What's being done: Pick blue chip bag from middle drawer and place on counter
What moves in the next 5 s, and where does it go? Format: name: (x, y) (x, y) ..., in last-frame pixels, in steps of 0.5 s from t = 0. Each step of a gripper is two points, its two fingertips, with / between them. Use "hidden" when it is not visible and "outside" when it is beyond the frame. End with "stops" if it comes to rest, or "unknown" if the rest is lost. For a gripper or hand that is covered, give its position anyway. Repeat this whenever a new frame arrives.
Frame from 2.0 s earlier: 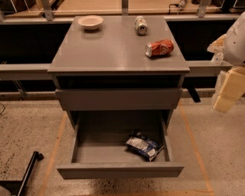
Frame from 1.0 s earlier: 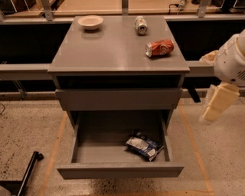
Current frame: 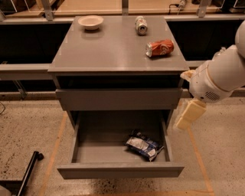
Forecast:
robot gripper: (177, 129)/(181, 75) (157, 135)/(164, 87) (154, 136)/(161, 89) (154, 137)/(162, 91) (149, 139)/(157, 98) (143, 143)/(152, 104) (139, 146)/(149, 111) (138, 147)/(149, 113) (136, 150)/(148, 119) (138, 153)/(151, 126) (139, 155)/(153, 131)

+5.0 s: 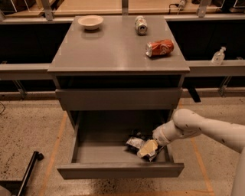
blue chip bag: (144, 145) (144, 145) (144, 145) (144, 145) (142, 145) (140, 147) (138, 151) (140, 143) (142, 132) (144, 122) (146, 100)
robot gripper: (139, 155)/(153, 131) (138, 156)/(152, 133) (137, 156)/(151, 133) (134, 156)/(149, 135) (132, 156)/(145, 137) (134, 152)/(142, 141) (137, 151)/(140, 145) (140, 142)/(142, 138) (143, 132)/(145, 126) (146, 122)/(147, 115) (148, 100)/(149, 91)

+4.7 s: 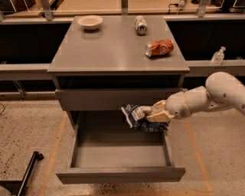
blue chip bag: (145, 118) (146, 90) (147, 77) (148, 69) (144, 50) (136, 37) (133, 33) (128, 36) (112, 42) (98, 36) (94, 42)
robot gripper: (147, 118)/(148, 111) (149, 90)/(150, 81) (150, 76)/(151, 68) (150, 68)/(152, 59) (146, 51)/(148, 41) (138, 37)/(139, 27) (135, 34)/(137, 24) (129, 37)/(132, 27) (113, 44)/(116, 35) (98, 38)/(102, 30) (91, 43)/(104, 20)

